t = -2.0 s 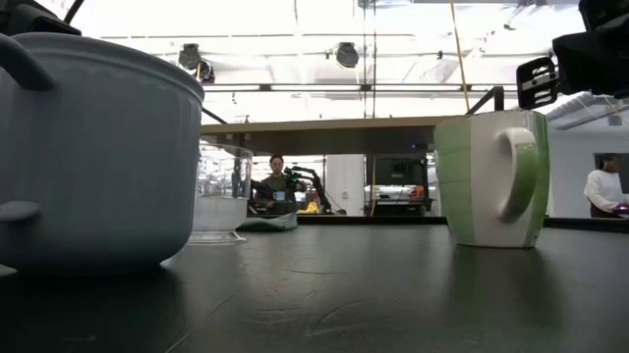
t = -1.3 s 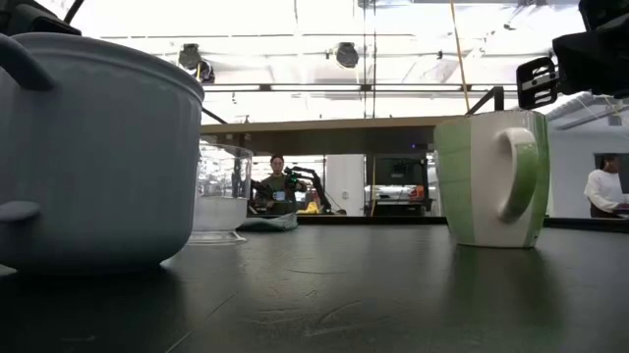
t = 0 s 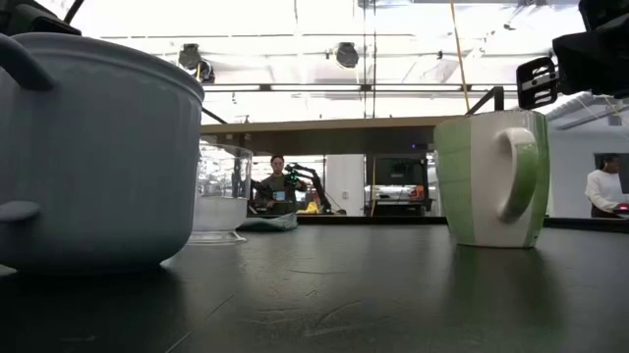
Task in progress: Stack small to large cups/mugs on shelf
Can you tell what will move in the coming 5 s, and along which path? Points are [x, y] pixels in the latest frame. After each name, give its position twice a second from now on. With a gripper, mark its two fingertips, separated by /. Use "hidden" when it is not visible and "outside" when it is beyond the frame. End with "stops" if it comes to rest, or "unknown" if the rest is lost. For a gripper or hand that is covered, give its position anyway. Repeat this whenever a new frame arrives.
right gripper: [558, 88]/[567, 93] [557, 84]/[566, 89] [556, 81]/[564, 86] [554, 55]/[564, 59] [532, 51]/[540, 56] [519, 40]/[528, 45] [520, 16]/[532, 22] [516, 29]/[527, 36] [511, 60]/[518, 67] [500, 71]/[512, 77] [471, 82]/[496, 82]

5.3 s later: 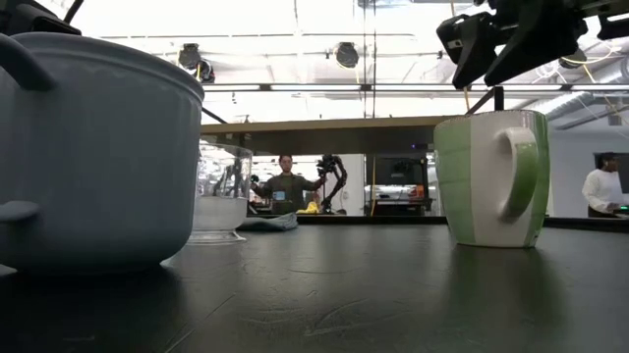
right gripper: [456, 87]/[487, 84] [477, 88]/[513, 85] [497, 89]/[539, 86] [518, 90]/[565, 87] [495, 86]/[537, 83] [473, 82]/[509, 79] [453, 80]/[485, 77] [445, 86]/[479, 84] [437, 93]/[473, 91] [431, 100]/[467, 100] [431, 112]/[464, 112]

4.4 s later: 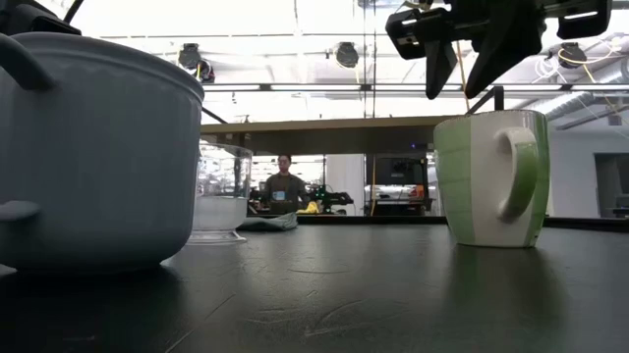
green and white mug: [491, 178] [491, 178] [491, 178] [494, 178] [498, 177] [497, 177] [499, 177] [504, 176] [510, 174] [510, 165] [502, 124]
right gripper: [430, 98]/[468, 97] [431, 109]/[465, 110] [431, 121]/[462, 123] [427, 127]/[459, 127] [423, 147]/[464, 143] [423, 142]/[456, 138] [427, 141]/[454, 137] [431, 142]/[452, 138] [436, 141]/[450, 138] [439, 132]/[451, 130] [436, 84]/[448, 81]

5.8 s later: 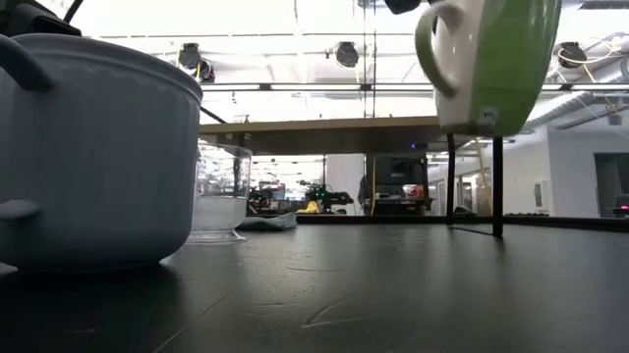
green and white mug: [490, 57] [447, 50] [404, 42] [397, 49] [389, 56] [384, 63] [382, 67] [372, 71] [372, 76] [374, 83] [370, 84]
right gripper: [432, 6]/[444, 4] [406, 5]/[417, 2] [379, 4]/[389, 0] [376, 18]/[385, 14] [372, 32]/[381, 29] [369, 44]/[377, 41] [366, 48]/[375, 45] [359, 52]/[367, 49] [358, 57]/[366, 54] [356, 67]/[364, 65] [353, 67]/[361, 65]

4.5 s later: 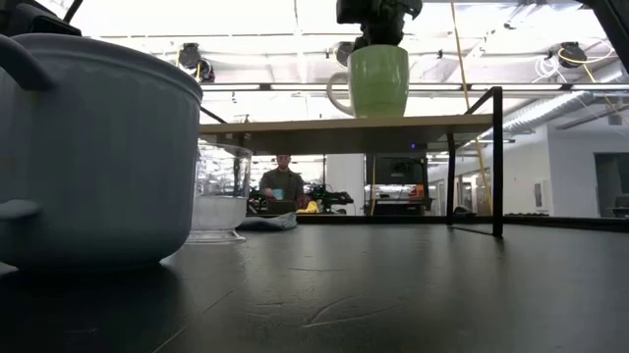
right gripper: [356, 67]/[364, 65] [353, 67]/[361, 65] [349, 67]/[357, 66] [346, 68]/[357, 66] [346, 65]/[358, 63] [353, 52]/[360, 50] outside outside outside outside outside

